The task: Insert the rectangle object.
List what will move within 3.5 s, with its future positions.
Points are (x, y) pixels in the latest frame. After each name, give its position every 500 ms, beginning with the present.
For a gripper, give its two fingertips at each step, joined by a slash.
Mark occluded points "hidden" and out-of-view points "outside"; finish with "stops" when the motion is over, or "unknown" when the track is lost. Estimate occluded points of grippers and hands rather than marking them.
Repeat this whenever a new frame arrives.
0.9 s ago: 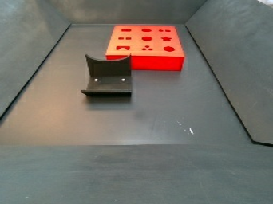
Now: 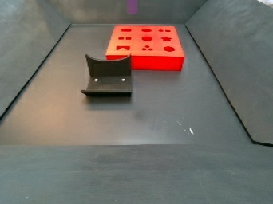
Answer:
purple rectangular block: (132, 1) (126, 8) (125, 10) (124, 12) (124, 13) (125, 14) (126, 15) (125, 25)
robot gripper: outside outside (119, 3)/(131, 3) (117, 6)/(130, 6) (118, 6)/(131, 6) (119, 8)/(131, 8) (120, 9)/(132, 9) (119, 20)/(131, 20)

